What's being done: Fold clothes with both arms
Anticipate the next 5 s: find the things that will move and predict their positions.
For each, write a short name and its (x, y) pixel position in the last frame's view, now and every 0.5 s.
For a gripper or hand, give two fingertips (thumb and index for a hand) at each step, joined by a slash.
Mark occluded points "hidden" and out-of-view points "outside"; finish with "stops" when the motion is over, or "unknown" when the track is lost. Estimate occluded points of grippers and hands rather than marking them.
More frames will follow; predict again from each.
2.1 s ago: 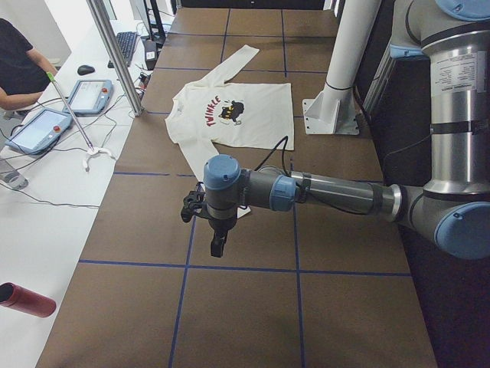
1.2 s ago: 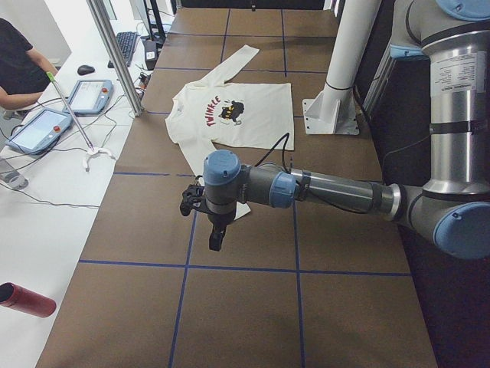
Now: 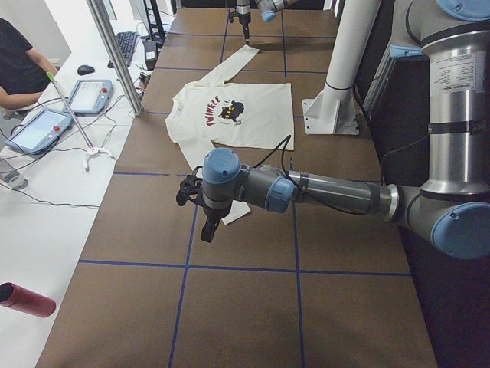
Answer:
clear water bottle: hidden hidden hidden hidden hidden hidden hidden (21, 62) (33, 72) (36, 75) (36, 76)
hand on the left: outside outside outside outside (6, 138)/(2, 146) (8, 117)/(6, 124) (11, 80)/(13, 86) (15, 48)/(21, 53) (32, 63)/(40, 66) (36, 68)/(45, 71) (36, 70)/(45, 72)
hand on the right: outside outside outside outside outside outside outside (46, 70)/(51, 75) (35, 63)/(41, 66) stops
robot's left gripper: (210, 238)/(221, 213) (210, 238)/(221, 214) (210, 239)/(221, 214) (211, 238)/(221, 214) (211, 239)/(222, 214) (211, 239)/(222, 214) (209, 235)/(220, 211) (211, 227)/(223, 203) (214, 223)/(221, 201) (225, 222)/(229, 203) (226, 223)/(229, 211)
robot's right gripper: (248, 44)/(247, 40) (248, 47)/(247, 42) (246, 48)/(246, 47) (244, 48)/(244, 48) (236, 67)/(236, 67) (216, 100)/(217, 100) (219, 126)/(219, 126) (221, 133)/(223, 129) (223, 111)/(228, 106) (228, 86)/(234, 82) (229, 84)/(235, 80)

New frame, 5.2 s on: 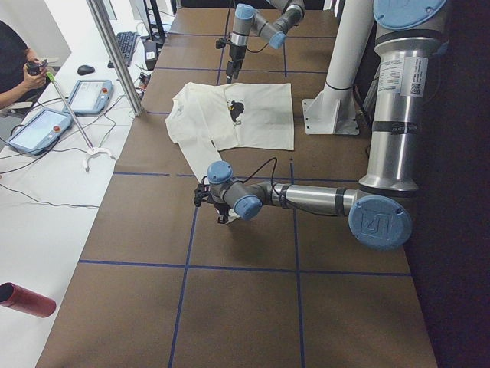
cream long-sleeved shirt: (228, 126) (228, 125) (228, 124) (229, 120) (230, 117) stops
clear water bottle: (36, 76) (22, 55) (8, 34) hidden hidden hidden hidden hidden (6, 29) (32, 64) (40, 61)
hand on the left: (35, 71)/(45, 73) (38, 79)/(46, 79) (41, 87)/(46, 85) (41, 89)/(46, 86) (41, 89)/(45, 87) (41, 90)/(45, 87) (41, 90)/(45, 87) (41, 90)/(45, 87) (41, 90)/(45, 87) (38, 76)/(46, 76) (41, 67)/(50, 69)
hand on the right: (34, 61)/(41, 63) (25, 48)/(26, 47) (16, 35)/(12, 30) outside outside outside outside outside (11, 25)/(4, 20) (27, 54)/(32, 53) (34, 55)/(40, 55)
robot's left gripper: (226, 221)/(227, 215) (226, 213)/(226, 213) (228, 171)/(228, 171) (228, 107)/(228, 107) (232, 73)/(232, 73) (239, 72)/(239, 70) (228, 82)/(226, 71) (232, 101)/(233, 89) (234, 108)/(235, 95) stops
robot's right gripper: (229, 84)/(235, 80) (229, 84)/(235, 80) (234, 76)/(239, 72) (236, 55)/(241, 52) (237, 29)/(240, 26) (238, 24)/(241, 21) (243, 39)/(247, 35) (262, 69)/(267, 65) (281, 84)/(286, 80) (286, 86)/(291, 82) (287, 87)/(291, 84)

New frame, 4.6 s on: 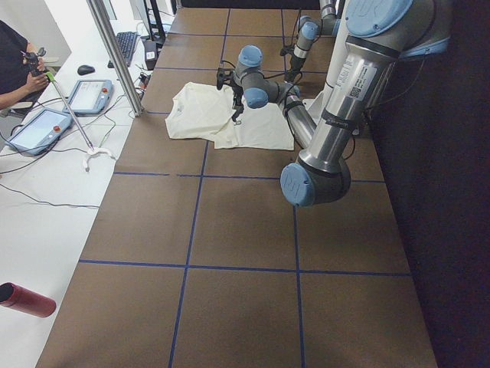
clear water bottle: (35, 67) (40, 61) (45, 54) hidden hidden hidden hidden hidden hidden hidden hidden
hand on the left: (38, 74)/(46, 75) (42, 67)/(51, 68) (46, 59)/(55, 61) (51, 56)/(60, 59) (59, 58)/(66, 61) (67, 59)/(72, 63) (67, 59)/(72, 62) (67, 58)/(73, 62) outside outside outside
hand on the right: (29, 57)/(35, 57) (34, 55)/(41, 55) (39, 54)/(46, 53) (60, 43)/(67, 42) (96, 24)/(102, 24) (131, 6)/(136, 6) (134, 11)/(140, 11) (138, 16)/(143, 17) outside outside outside
robot's left gripper: (234, 108)/(235, 96) (234, 109)/(235, 96) (234, 110)/(234, 97) (243, 119)/(241, 106) (278, 135)/(273, 123) (289, 147)/(283, 137) (291, 151)/(285, 142) (292, 152)/(288, 144) (293, 152)/(290, 146) (292, 149)/(292, 149) (298, 141)/(298, 140)

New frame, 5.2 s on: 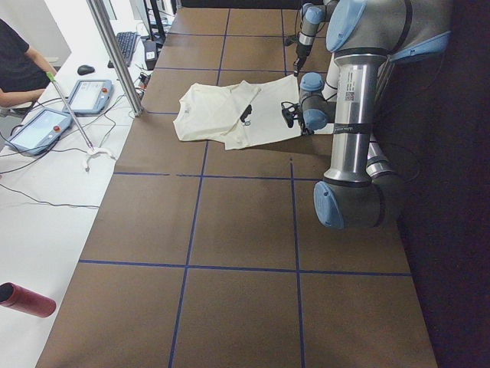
cream long-sleeved shirt: (238, 113) (230, 113) (223, 114) (218, 114) (215, 114) (213, 115) stops
robot's left gripper: (304, 134)/(304, 134) (287, 128)/(287, 128) (233, 127)/(233, 127) (202, 134)/(202, 134) (192, 141)/(191, 141) (189, 144)/(189, 144) (186, 144)/(185, 143) (177, 146)/(176, 133) stops
robot's right gripper: (295, 76)/(295, 76) (281, 73)/(281, 73) (246, 76)/(246, 76) (218, 76)/(218, 76) (205, 81)/(205, 81) (200, 82)/(200, 82) (200, 83)/(200, 82) (202, 85)/(208, 82) (230, 77)/(238, 73) (235, 78)/(243, 76) (234, 83)/(241, 82)

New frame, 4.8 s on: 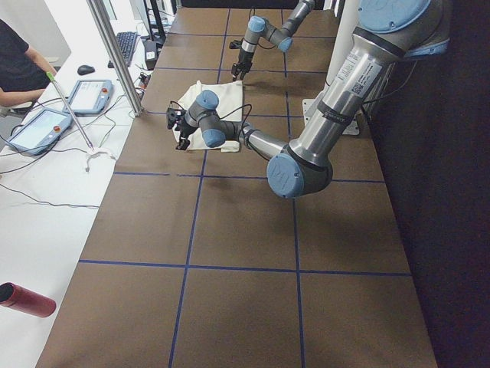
cream long-sleeved shirt: (210, 116) (210, 116) (212, 115) (217, 114) (230, 110) (255, 105) (268, 102) (268, 102) (268, 102) (268, 102) (254, 107)
robot's left gripper: (178, 149)/(177, 132) (178, 149)/(177, 132) (178, 148)/(177, 131) (178, 147)/(177, 130) (199, 131)/(198, 113) (239, 115)/(235, 98) (261, 125)/(254, 110) (263, 131)/(257, 118) (261, 133)/(257, 124) (259, 134)/(256, 129) (244, 132)/(244, 131)
robot's right gripper: (234, 82)/(241, 81) (234, 84)/(241, 82) (237, 85)/(242, 84) (242, 85)/(242, 85) (273, 77)/(274, 77) (311, 76)/(313, 74) (295, 72)/(303, 68) (279, 69)/(288, 67) (275, 70)/(284, 68) (271, 73)/(281, 71) (268, 71)/(277, 70)

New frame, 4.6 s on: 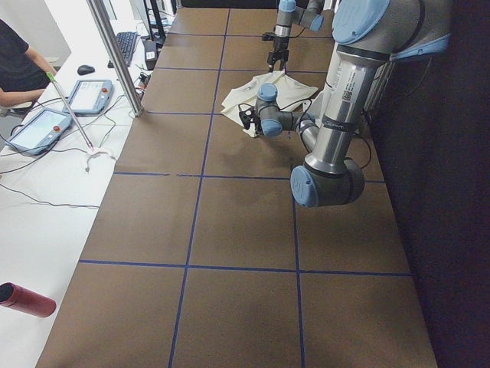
cream long-sleeved shirt: (268, 102) (252, 108) (236, 113) (228, 116) stops
robot's left gripper: (258, 133)/(256, 130) (240, 131)/(240, 131) (191, 121)/(190, 120) (187, 123)/(185, 113) (200, 122)/(198, 111) (201, 123)/(199, 112) stops
robot's right gripper: (271, 73)/(281, 71) (267, 71)/(276, 69) (258, 70)/(268, 71) (253, 82)/(263, 82) (256, 99)/(260, 93) (261, 107)/(261, 96) (264, 106)/(263, 95) (264, 99)/(262, 88) (263, 88)/(261, 77) (256, 94)/(255, 82) (237, 100)/(236, 89)

